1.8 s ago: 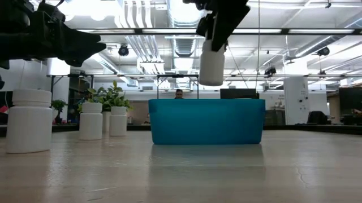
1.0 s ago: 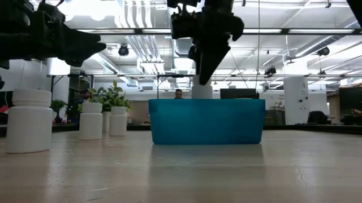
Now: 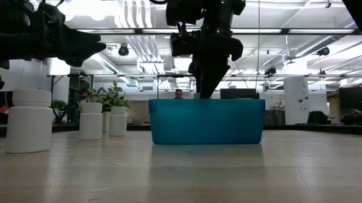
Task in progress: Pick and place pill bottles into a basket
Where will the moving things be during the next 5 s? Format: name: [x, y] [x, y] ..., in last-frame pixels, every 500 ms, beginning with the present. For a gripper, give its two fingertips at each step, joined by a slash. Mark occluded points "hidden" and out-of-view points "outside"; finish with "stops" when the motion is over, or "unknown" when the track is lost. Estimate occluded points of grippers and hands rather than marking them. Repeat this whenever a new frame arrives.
robot's left gripper: [104, 47]/[99, 42] [104, 47]/[99, 42] [104, 47]/[99, 42] [104, 47]/[99, 42] [104, 47]/[99, 42] [104, 47]/[99, 42] [104, 47]/[99, 42] [104, 47]/[99, 42] [104, 48]/[99, 42] [104, 46]/[100, 45] [102, 32]/[96, 16]
robot's right gripper: [203, 102]/[200, 103] [211, 110]/[208, 111] [206, 110]/[202, 111] [207, 111]/[204, 112] [207, 111]/[204, 111] [209, 100]/[205, 101] [206, 86]/[203, 89] [188, 47]/[190, 56] [179, 7]/[182, 21] outside outside

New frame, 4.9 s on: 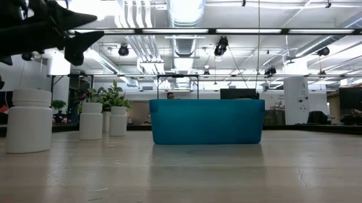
robot's left gripper: [103, 34]/[97, 20] [102, 30]/[94, 11] [101, 25]/[92, 6] [100, 23]/[91, 4] [101, 15]/outside [106, 2]/outside outside outside outside outside outside
robot's right gripper: outside outside outside outside outside outside outside [287, 19]/[287, 19] [284, 55]/[284, 55] [284, 60]/[284, 60] [284, 60]/[284, 60]

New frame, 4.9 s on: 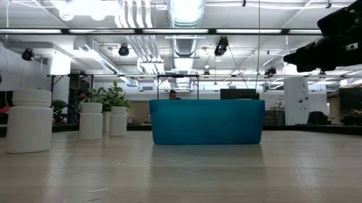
robot's left gripper: outside outside outside [112, 3]/outside [98, 20]/[74, 6] [71, 30]/[40, 12] [51, 63]/[17, 50] [50, 78]/[15, 68] [50, 90]/[15, 81] [44, 105]/[9, 101] [49, 103]/[15, 97]

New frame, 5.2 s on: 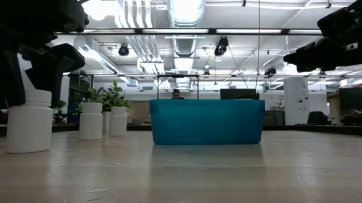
white pill bottle: [30, 121] [33, 121] [51, 92] [88, 58] [154, 50] [192, 61] [207, 72] [212, 81] [211, 96] hidden hidden
robot's left gripper: [54, 102]/[23, 97] [50, 101]/[29, 98] [69, 74]/[52, 68] [103, 48]/[92, 42] [162, 40]/[157, 34] [200, 51]/[198, 47] [211, 61]/[210, 59] [217, 68]/[218, 66] [217, 84]/[217, 84] [217, 101]/[217, 101] [218, 100]/[218, 101]

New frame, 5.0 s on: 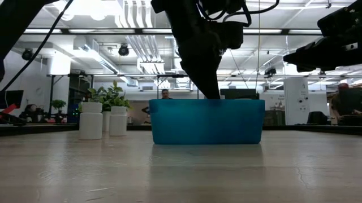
robot's left gripper: [218, 100]/[218, 101] [217, 100]/[218, 101] [216, 70]/[216, 68] [171, 61]/[168, 57] [123, 72]/[118, 68] [114, 71]/[108, 67] [103, 83]/[90, 82] [102, 79]/[88, 78] [101, 88]/[86, 86] [108, 89]/[96, 90] [109, 89]/[92, 89]

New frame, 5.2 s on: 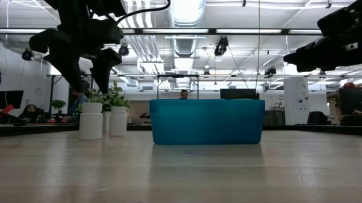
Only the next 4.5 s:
white pill bottle: [91, 121] [91, 121] [91, 121] [91, 121] [93, 119] [105, 104] [118, 89] [132, 75] [159, 75] [178, 93]
robot's left gripper: [109, 90]/[86, 90] [103, 98]/[78, 97] [110, 106]/[88, 107] [107, 111]/[87, 111] [105, 109]/[93, 109] [105, 106]/[95, 105] [119, 80]/[112, 77] [143, 65]/[137, 61] [170, 62]/[164, 59] [182, 86]/[178, 85]

